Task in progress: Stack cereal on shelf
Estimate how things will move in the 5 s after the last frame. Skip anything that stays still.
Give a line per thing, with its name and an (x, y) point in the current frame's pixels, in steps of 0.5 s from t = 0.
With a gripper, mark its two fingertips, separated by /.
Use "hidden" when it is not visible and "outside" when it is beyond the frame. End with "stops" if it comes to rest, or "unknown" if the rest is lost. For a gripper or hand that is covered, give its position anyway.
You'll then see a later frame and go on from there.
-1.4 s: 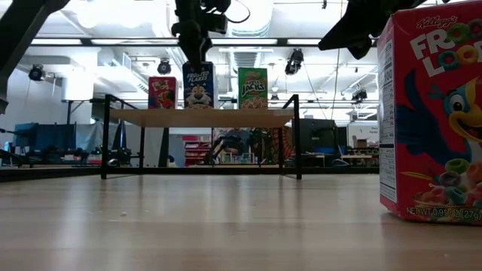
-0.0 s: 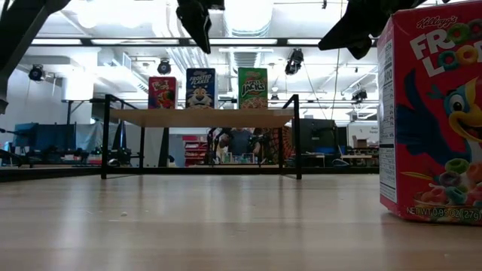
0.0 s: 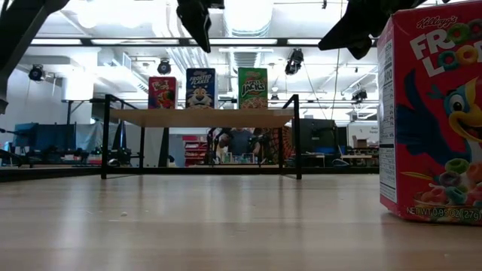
robot's left gripper: (208, 53)/(206, 52) (200, 33)/(198, 28) (193, 21)/(187, 12) (181, 37)/(173, 24) (217, 3)/outside outside outside (398, 33)/outside (404, 37)/outside (404, 40)/(437, 10) (408, 39)/(433, 17)
robot's right gripper: (316, 50)/(316, 50) (318, 55)/(318, 55) (321, 55)/(321, 55) (325, 35)/(325, 35) (334, 22)/(334, 22) outside outside stops

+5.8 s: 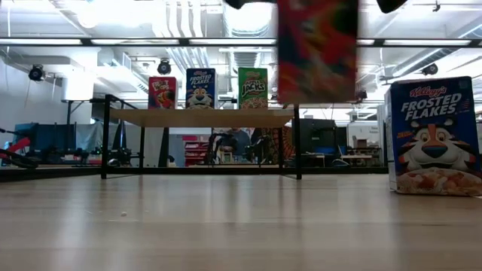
red Froot Loops box: (317, 38) (205, 32) (188, 50) (171, 69) (159, 85) (162, 88) stops
robot's left gripper: outside (197, 3)/outside (164, 30)/(164, 29) (156, 47)/(156, 47) (154, 70)/(154, 69) (156, 75)/(156, 75) (155, 75)/(156, 74) (154, 64)/(156, 62) (156, 55)/(160, 50) (161, 66)/(163, 64) (161, 75)/(161, 74)

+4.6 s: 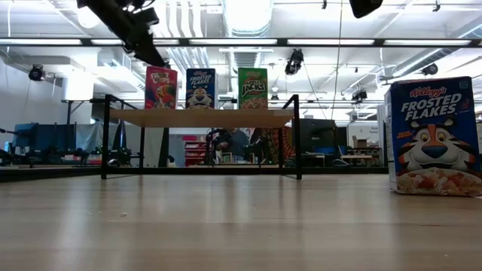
robot's left gripper: (162, 67)/(164, 65) (160, 75)/(160, 74) (159, 75)/(159, 75) (160, 61)/(158, 60) (158, 73)/(155, 72) (159, 74)/(155, 72) (161, 72)/(158, 71) (161, 73)/(158, 72) (160, 73)/(156, 73) (158, 63)/(155, 61) (146, 61)/(146, 57)

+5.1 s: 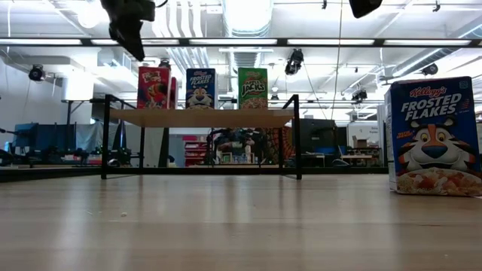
robot's left gripper: (142, 61)/(143, 58) (131, 65)/(131, 64) (138, 72)/(138, 72) (142, 73)/(142, 73) (123, 72)/(124, 72) (133, 78)/(133, 78) (135, 77)/(135, 77) (132, 65)/(132, 65) (139, 71)/(139, 71) (142, 71)/(142, 71) (143, 57)/(143, 57)

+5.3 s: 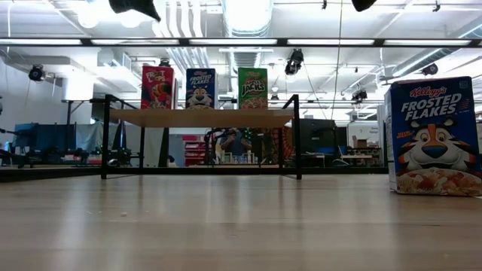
blue Frosted Flakes box: (432, 137) (432, 137) (432, 137) (432, 137) (432, 137) (430, 138) (426, 138) (425, 138) (425, 137) (374, 94) (310, 42)
robot's left gripper: (160, 22)/(160, 22) outside outside outside outside outside outside outside outside outside outside
robot's right gripper: outside outside (362, 10)/(362, 10) (409, 40)/(409, 41) (430, 51)/(417, 64) (431, 85)/(415, 91) (426, 72)/(414, 86) (434, 90)/(420, 101) (435, 102)/(425, 108) (419, 77)/(411, 86) (335, 5)/(333, 19)

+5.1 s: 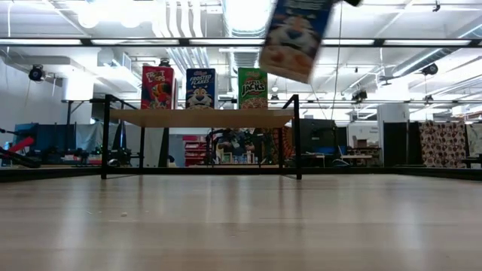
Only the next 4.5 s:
blue Frosted Flakes box: (297, 32) (241, 48) (219, 65) (223, 73) (223, 75) (219, 77) (213, 81) (214, 83) (218, 84) (218, 84)
robot's right gripper: (316, 3)/(315, 15) (246, 28)/(248, 29) (228, 52)/(230, 54) (231, 58)/(233, 61) (231, 58)/(233, 61) (227, 66)/(229, 68) (226, 67)/(229, 69) (224, 66)/(228, 67) (232, 54)/(235, 56) (240, 61)/(241, 61)

